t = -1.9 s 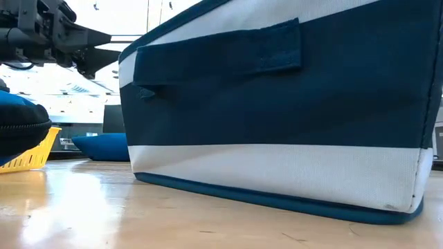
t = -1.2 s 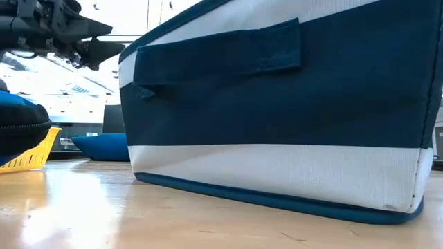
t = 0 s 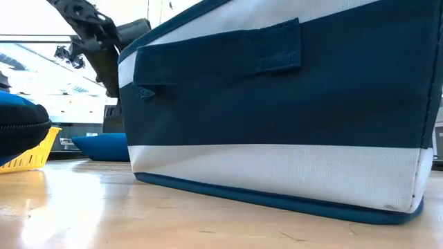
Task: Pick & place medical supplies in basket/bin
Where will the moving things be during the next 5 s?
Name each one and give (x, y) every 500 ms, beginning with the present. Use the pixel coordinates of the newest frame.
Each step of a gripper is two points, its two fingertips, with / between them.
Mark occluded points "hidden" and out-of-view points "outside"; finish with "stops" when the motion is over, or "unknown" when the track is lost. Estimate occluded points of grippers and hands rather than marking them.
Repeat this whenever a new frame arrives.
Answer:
blue fabric pouch: (119, 147) (119, 147) (122, 147) (123, 145) hidden (186, 17) hidden hidden hidden hidden hidden
robot's left gripper: (140, 100)/(137, 122) (132, 128)/(130, 145) (129, 148)/(129, 163) (129, 152)/(129, 154) (151, 92)/(152, 93) (177, 15)/(178, 16) outside (273, 27)/(274, 25) (285, 52)/(286, 48) outside outside
robot's right gripper: outside/(325, 6) outside/(326, 7) outside/(333, 8) outside outside outside outside outside outside outside outside

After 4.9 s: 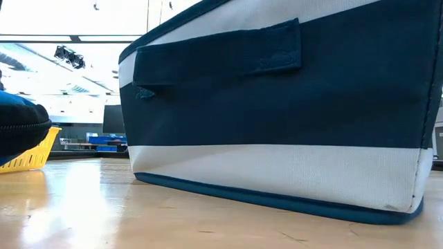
robot's left gripper: outside outside outside outside (89, 13)/outside (97, 27)/(72, 8) (108, 43)/(89, 29) (107, 38)/(87, 24) (108, 41)/(89, 28) stops
robot's right gripper: outside outside outside outside outside outside outside/(376, 12) outside/(381, 7) outside outside/(386, 17) (372, 43)/(352, 54)

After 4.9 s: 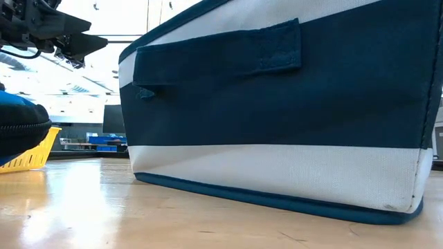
robot's left gripper: (108, 42)/(92, 29) (108, 42)/(92, 29) (114, 46)/(102, 32) (116, 49)/(102, 35) (125, 59)/(117, 47) (126, 63)/(121, 52) stops
robot's right gripper: (380, 38)/(357, 50) (355, 54)/(341, 63) (355, 53)/(341, 63) (353, 60)/(340, 69) stops

